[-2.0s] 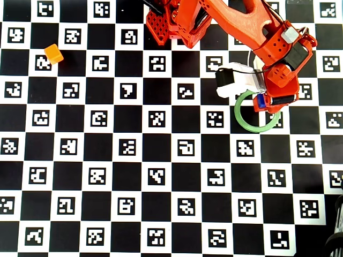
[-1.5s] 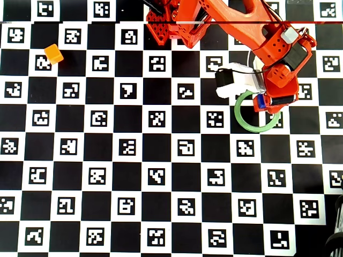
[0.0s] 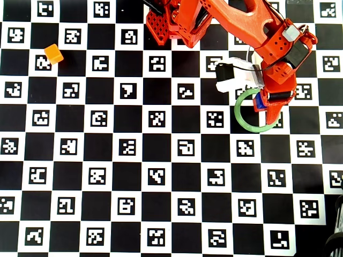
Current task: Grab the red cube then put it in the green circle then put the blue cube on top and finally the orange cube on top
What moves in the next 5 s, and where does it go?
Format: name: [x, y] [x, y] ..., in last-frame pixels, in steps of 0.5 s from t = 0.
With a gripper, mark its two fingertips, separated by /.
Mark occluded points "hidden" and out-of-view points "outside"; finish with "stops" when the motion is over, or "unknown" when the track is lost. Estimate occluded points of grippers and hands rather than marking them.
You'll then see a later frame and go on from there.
red robot gripper: [265, 92]/[269, 124] [271, 88]/[276, 122] [244, 103]/[250, 139] [156, 115]/[156, 150] [65, 80]/[65, 112] [37, 50]/[40, 80] [37, 43]/[41, 73] [40, 42]/[44, 71] [42, 44]/[48, 73] [45, 46]/[51, 75] [46, 46]/[52, 75]

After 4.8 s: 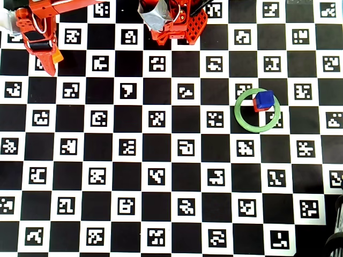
red robot gripper: [46, 47]/[53, 76] [45, 46]/[51, 75] [44, 47]/[50, 76] [45, 48]/[52, 77] [46, 49]/[54, 78] [49, 49]/[58, 78] [49, 49]/[59, 77] [52, 48]/[64, 76] [52, 47]/[62, 72] [51, 47]/[57, 60] [54, 46]/[60, 60]

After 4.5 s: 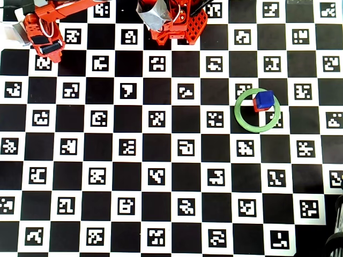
orange cube: hidden hidden [59, 54] [56, 57] hidden hidden hidden hidden [278, 98] [269, 97] [270, 96]
red robot gripper: [51, 47]/[57, 60] [54, 46]/[60, 60] [57, 48]/[62, 62] [77, 59]/[82, 74] [135, 80]/[138, 96] [193, 101]/[195, 117] [238, 110]/[239, 126] [261, 99]/[262, 115] [278, 91]/[279, 107] [270, 90]/[271, 106] [269, 89]/[271, 105]

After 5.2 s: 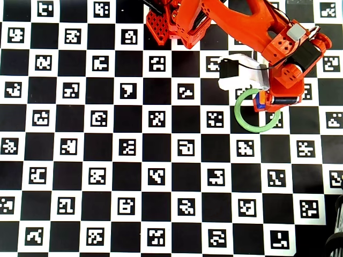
red robot gripper: [268, 89]/[270, 105] [268, 89]/[270, 105] [270, 87]/[272, 103] [271, 88]/[274, 104] [271, 88]/[274, 104] [271, 88]/[274, 104] [269, 89]/[273, 105] [269, 89]/[271, 105] [268, 89]/[271, 105] [268, 89]/[271, 105] [268, 89]/[270, 116]

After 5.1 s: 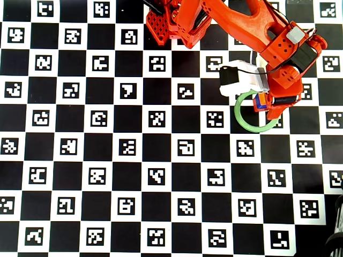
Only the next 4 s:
red robot gripper: [267, 89]/[270, 118] [267, 87]/[269, 124] [270, 84]/[271, 120] [243, 99]/[244, 128] [217, 114]/[218, 137] [186, 115]/[189, 132] [174, 113]/[179, 120] [175, 104]/[180, 106] [170, 102]/[176, 102]

